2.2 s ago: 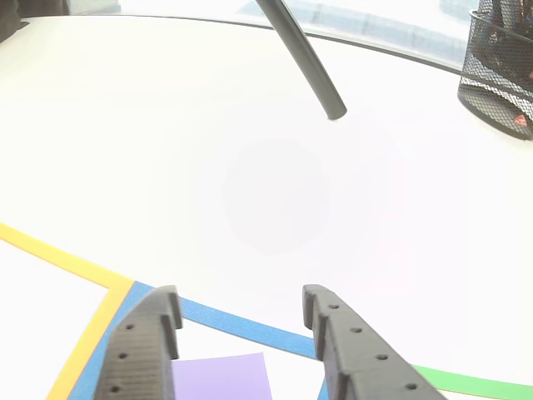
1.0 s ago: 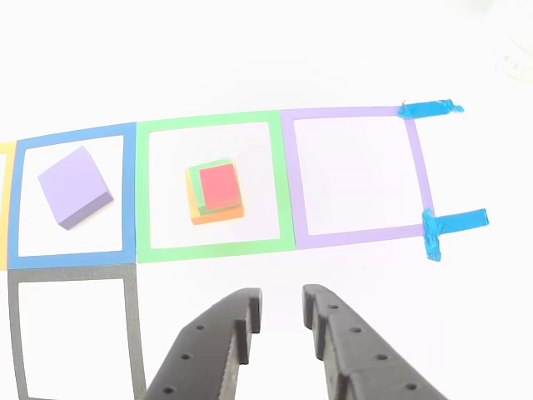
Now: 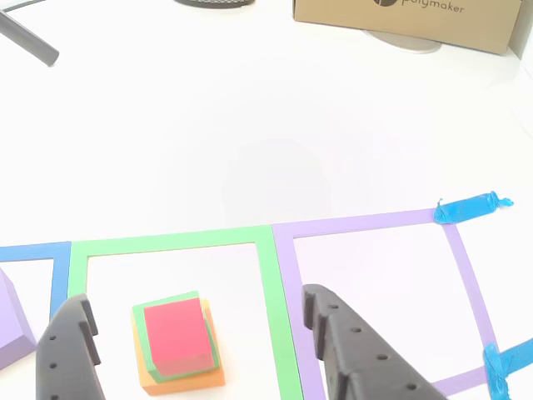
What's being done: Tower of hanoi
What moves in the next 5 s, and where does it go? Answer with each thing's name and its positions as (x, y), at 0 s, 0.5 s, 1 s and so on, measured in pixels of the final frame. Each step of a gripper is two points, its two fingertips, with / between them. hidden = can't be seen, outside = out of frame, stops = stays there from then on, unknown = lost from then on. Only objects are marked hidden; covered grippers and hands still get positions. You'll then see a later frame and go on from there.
red cube: (179, 338) (210, 365) (213, 363) (192, 342) (231, 318) (246, 304) (254, 314) (264, 316) stops
green block: (176, 338) (200, 373) (202, 377) (187, 355) (219, 333) (232, 320) (240, 329) (255, 331) (258, 332) (291, 396) (330, 361)
grey two-finger gripper: (82, 297)/(306, 288) (79, 297)/(306, 288) (77, 298)/(306, 288) (77, 298)/(306, 288) (82, 297)/(306, 288) (112, 292)/(306, 288) (154, 289)/(307, 288) (198, 288)/(308, 288) (215, 288)/(309, 288) stops

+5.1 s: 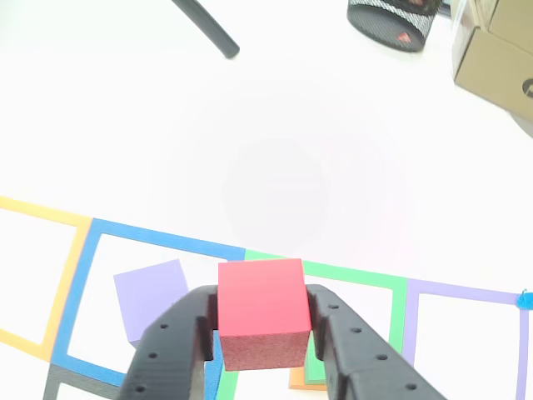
red cube: (264, 314) (264, 314) (264, 314) (264, 314) (264, 314) (264, 314) (263, 314) (261, 340) (244, 376) (173, 337) (106, 250)
green block: (335, 356) (362, 341) (407, 364) (495, 398) (531, 398) hidden hidden hidden hidden hidden (283, 299)
grey two-finger gripper: (215, 288)/(309, 288) (215, 288)/(309, 288) (215, 288)/(309, 288) (215, 288)/(309, 288) (214, 288)/(309, 288) (207, 288)/(309, 288) (199, 288)/(309, 288) (142, 292)/(308, 288) (159, 292)/(306, 288) (234, 290)/(306, 288) (258, 292)/(306, 288)

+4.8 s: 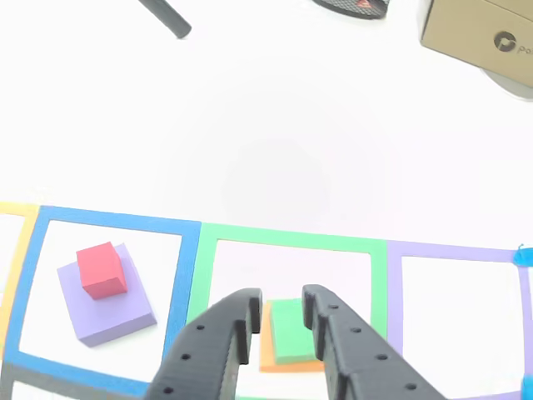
red cube: (102, 271) (114, 208) (74, 238) (37, 283) (0, 329) hidden hidden hidden hidden hidden hidden
green block: (297, 331) (254, 236) (232, 263) (219, 325) (207, 386) (214, 365) (211, 385) (229, 325) (230, 321) (238, 313) (246, 306)
grey two-finger gripper: (258, 292)/(306, 288) (258, 292)/(306, 288) (115, 292)/(306, 288) (85, 297)/(306, 288) (55, 302)/(306, 288) (55, 302)/(306, 288) (63, 300)/(306, 288) (63, 300)/(306, 288) (70, 298)/(306, 288) (102, 295)/(308, 288) (135, 291)/(309, 288)

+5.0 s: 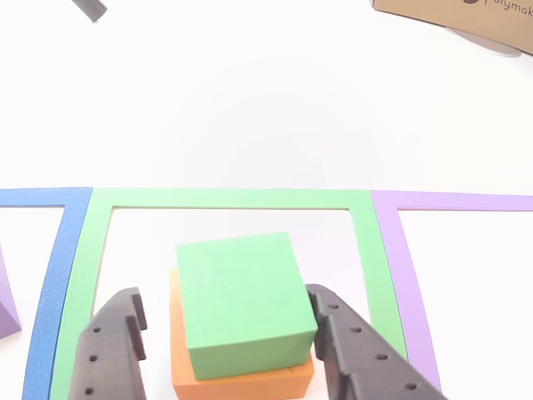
red cube: hidden hidden (3, 309) (8, 313) (47, 303) (28, 287) hidden hidden hidden hidden hidden
green block: (246, 306) (247, 306) (248, 306) (249, 306) (249, 306) (249, 306) (249, 306) (243, 308) (235, 310) (230, 311) hidden
grey two-finger gripper: (135, 291)/(309, 288) (153, 290)/(310, 288) (172, 289)/(311, 288) (179, 288)/(311, 288) (179, 288)/(311, 288) (179, 288)/(311, 288) (179, 288)/(311, 288) (155, 290)/(310, 288) (126, 292)/(308, 288) (98, 295)/(306, 288) (125, 292)/(306, 288)

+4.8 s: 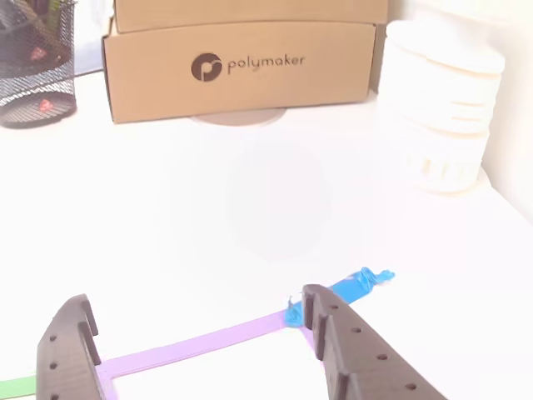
red cube: hidden hidden (48, 322) (156, 188) (205, 120) (164, 187) (168, 259) (189, 313) (200, 340) (211, 342) (224, 346)
green block: hidden hidden (349, 323) (420, 248) (465, 220) (500, 289) (531, 344) hidden hidden hidden hidden
grey two-finger gripper: (83, 297)/(306, 288) (183, 289)/(306, 288) (258, 292)/(306, 288) (258, 292)/(306, 288) (202, 288)/(306, 288) (76, 300)/(306, 288) (41, 307)/(306, 288) (41, 307)/(306, 288) (41, 307)/(306, 288) (42, 306)/(306, 288) (71, 300)/(306, 288)

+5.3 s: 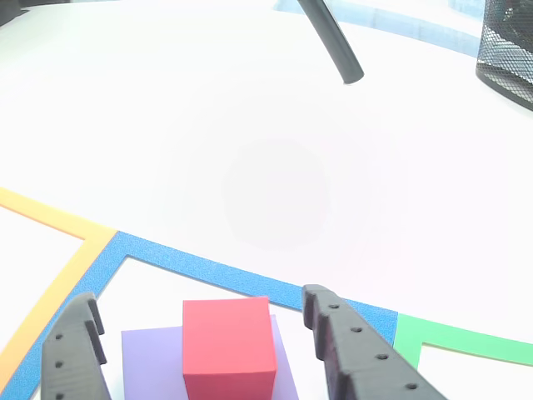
red cube: (229, 352) (199, 300) (234, 312) (243, 318) (253, 319) (264, 319) stops
green block: hidden hidden hidden hidden hidden hidden (501, 392) (358, 287) (324, 315) (290, 344) (270, 382)
grey two-finger gripper: (92, 295)/(306, 288) (136, 290)/(306, 288) (138, 290)/(306, 288) (185, 289)/(306, 288) (204, 288)/(307, 288) (215, 288)/(308, 288) stops

